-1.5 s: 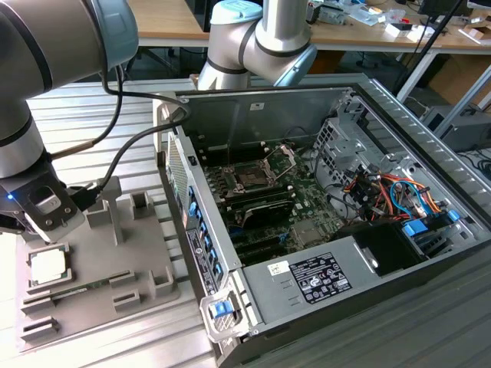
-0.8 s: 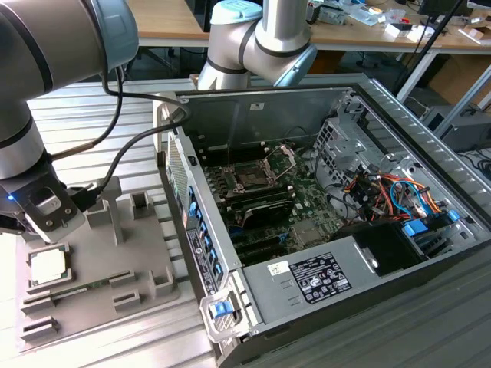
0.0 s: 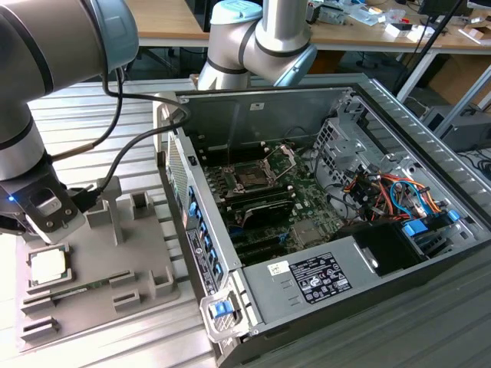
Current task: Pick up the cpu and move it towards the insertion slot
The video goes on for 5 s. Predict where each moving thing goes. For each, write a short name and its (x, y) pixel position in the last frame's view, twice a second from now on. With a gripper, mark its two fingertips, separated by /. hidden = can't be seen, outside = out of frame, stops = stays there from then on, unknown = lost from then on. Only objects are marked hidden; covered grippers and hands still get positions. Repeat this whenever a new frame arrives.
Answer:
gripper: (54, 240)/(53, 240) (54, 240)/(54, 241) (54, 241)/(54, 241) (54, 241)/(54, 241) (55, 242)/(54, 242) (55, 242)/(54, 242) (53, 243)/(53, 243) (50, 245)/(49, 245) (49, 246)/(48, 246) stops

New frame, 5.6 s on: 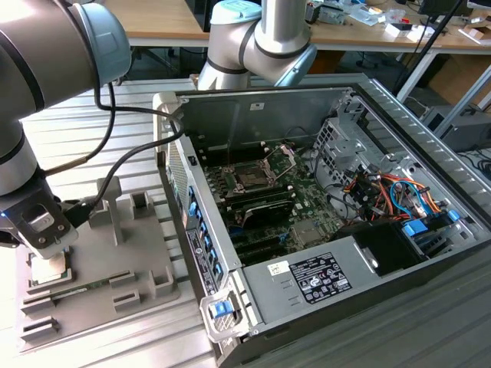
gripper: (49, 251)/(48, 251) (49, 253)/(48, 253) (49, 254)/(49, 254) (49, 255)/(49, 255) (49, 255)/(49, 255) (50, 256)/(49, 256) (50, 256)/(49, 256) (49, 257)/(49, 258) (49, 259)/(49, 259) (49, 263)/(49, 263) (49, 265)/(49, 265)

